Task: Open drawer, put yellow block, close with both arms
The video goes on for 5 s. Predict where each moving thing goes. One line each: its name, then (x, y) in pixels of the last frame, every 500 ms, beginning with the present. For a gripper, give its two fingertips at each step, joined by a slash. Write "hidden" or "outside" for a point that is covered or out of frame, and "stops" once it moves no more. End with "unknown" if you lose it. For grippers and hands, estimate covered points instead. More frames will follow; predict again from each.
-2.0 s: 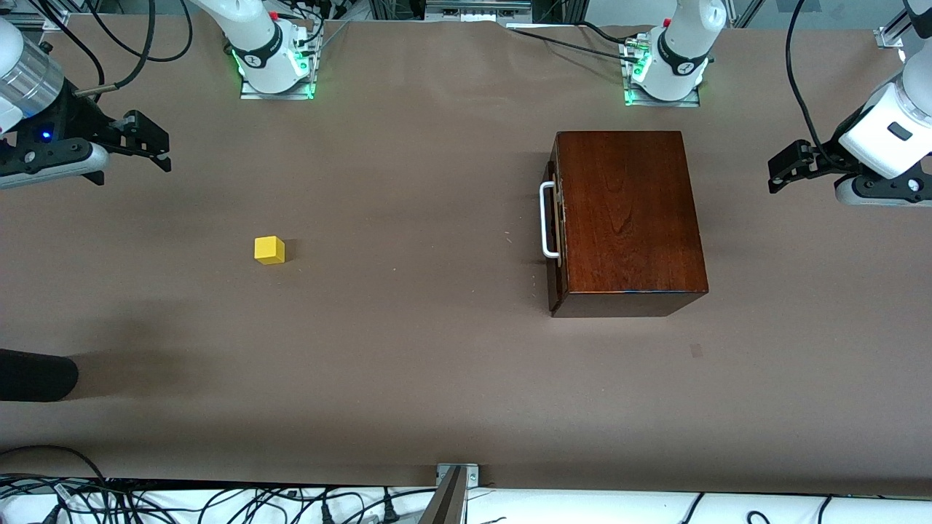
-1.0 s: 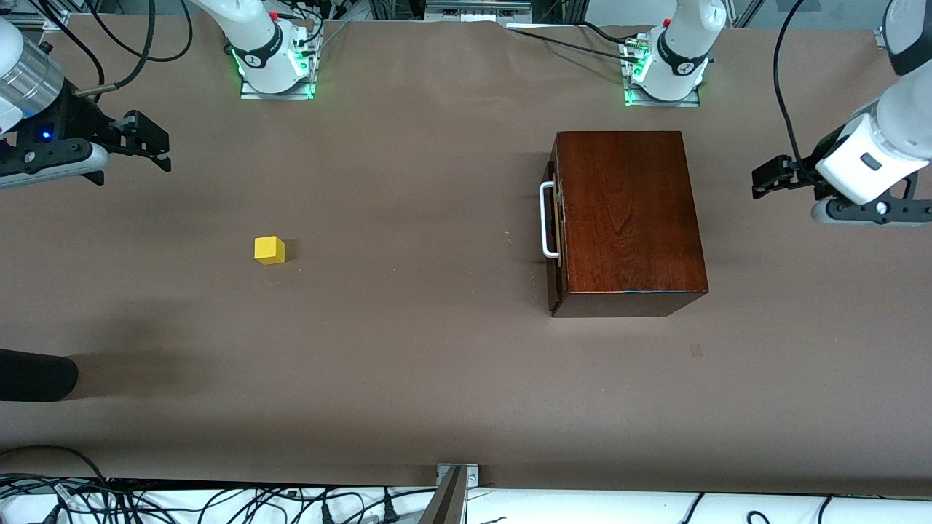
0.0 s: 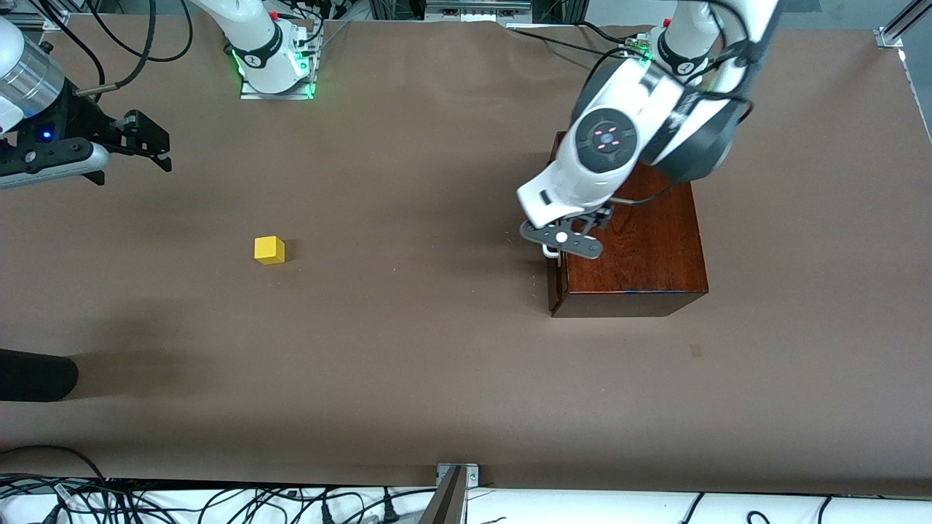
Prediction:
wooden drawer with white handle: (613, 221) (613, 221) (613, 221) (612, 221) (602, 221) (592, 221) (583, 221) (581, 221) (578, 221) (570, 221) (567, 221)
robot's left gripper: (539, 205)/(584, 219) (513, 218)/(555, 227) (512, 219)/(551, 226) (510, 219)/(548, 224) (497, 222)/(535, 227) (477, 223)/(516, 227) (475, 222)/(513, 227) (474, 223)/(512, 228) (472, 224)/(509, 229) (465, 225)/(502, 229) (455, 224)/(493, 228)
robot's right gripper: (104, 179)/(166, 167) (99, 179)/(161, 168) (94, 183)/(155, 173) (97, 187)/(158, 177) (126, 212)/(183, 202) (147, 228)/(199, 215) (197, 250)/(241, 239) (226, 257)/(265, 248) (240, 251)/(278, 246) (248, 248)/(283, 244) (257, 249)/(279, 247)

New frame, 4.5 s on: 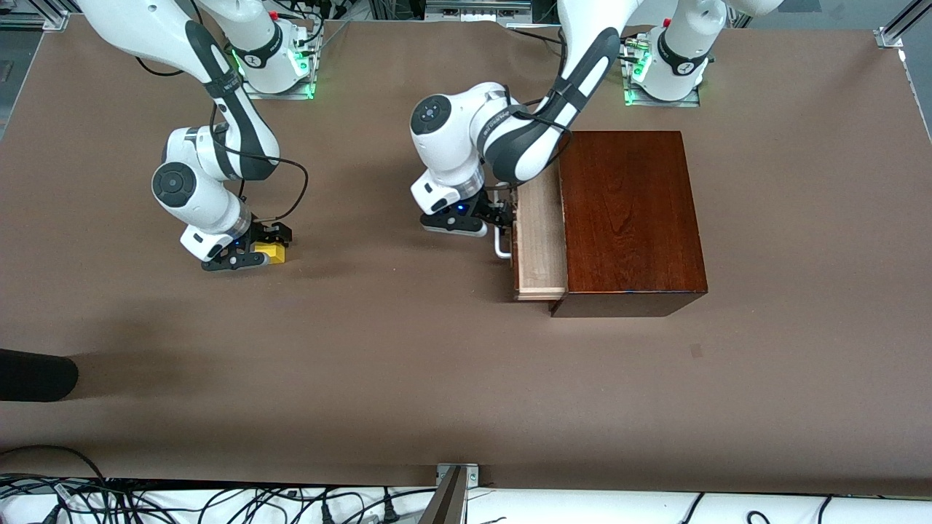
yellow block: (269, 250) (263, 259) (257, 267) (273, 268) (376, 238) (467, 206) (522, 189) (531, 195) (529, 204) (527, 209) (526, 211)
robot's left gripper: (462, 225)/(499, 229) (456, 223)/(494, 227) (481, 203)/(524, 207) (618, 222)/(678, 223) (722, 217)/(785, 224) (784, 180)/(850, 184) (798, 185)/(862, 187) (793, 180)/(857, 183) (800, 182)/(863, 184) stops
robot's right gripper: (248, 248)/(283, 244) (257, 250)/(279, 247) (245, 268)/(268, 264) (244, 271)/(270, 263) (348, 244)/(371, 228) (465, 208)/(482, 186) (518, 195)/(528, 173) (522, 206)/(526, 185) (526, 213)/(528, 192) (522, 220)/(523, 200) (520, 222)/(521, 202)

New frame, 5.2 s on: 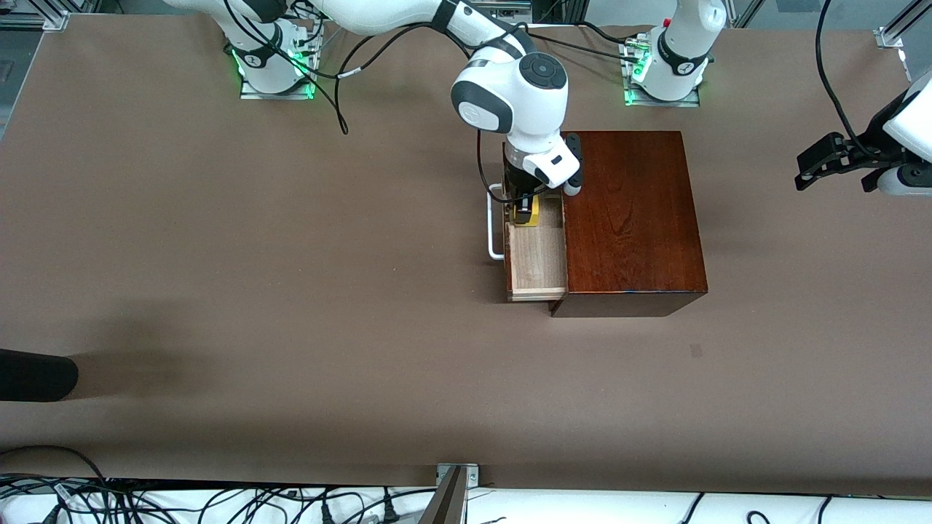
yellow block: (526, 211) (526, 211) (527, 210) (527, 210) (527, 210) (527, 210) (527, 210) (527, 210) (529, 210) (543, 210) (564, 210)
wooden drawer with white handle: (562, 221) (562, 221) (562, 221) (562, 221) (562, 221) (562, 221) (562, 221) (562, 221) (564, 221) (577, 221) (603, 221)
robot's left gripper: (801, 182)/(864, 184) (801, 182)/(864, 184) (801, 182)/(864, 184) (778, 165)/(837, 170) (675, 127)/(723, 150) (554, 112)/(589, 149) (485, 149)/(504, 192) (469, 174)/(466, 216) (479, 194)/(468, 231) (501, 196)/(489, 234) (530, 198)/(521, 237)
robot's right gripper: (520, 222)/(521, 202) (523, 228)/(524, 193) (509, 228)/(520, 191) (383, 276)/(421, 235) (227, 242)/(284, 207) (122, 196)/(183, 172) (103, 187)/(163, 170) (104, 184)/(165, 170) stops

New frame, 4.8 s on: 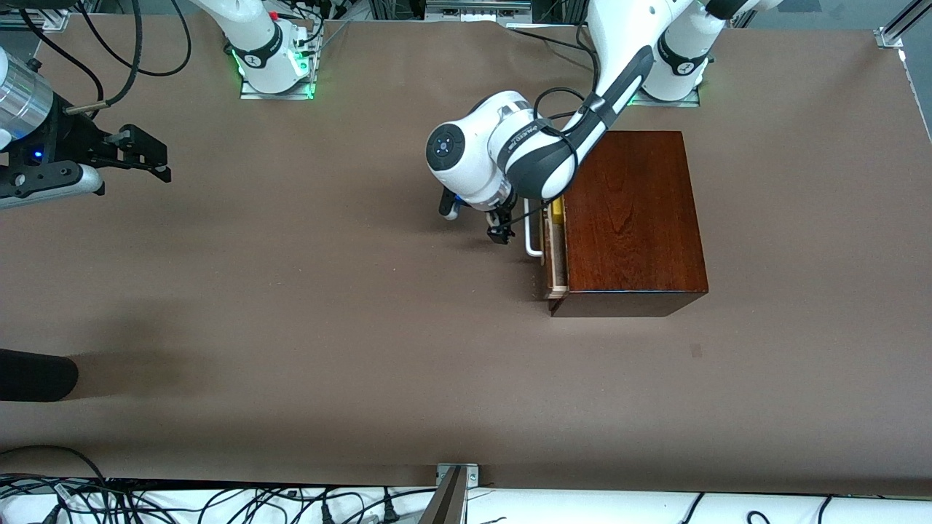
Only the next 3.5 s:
robot's left gripper: (522, 196)/(512, 235) (538, 200)/(531, 239) (538, 193)/(532, 235) (631, 191)/(656, 236) (773, 211)/(823, 251) (788, 185)/(853, 201) (783, 184)/(846, 190) (773, 182)/(833, 187)

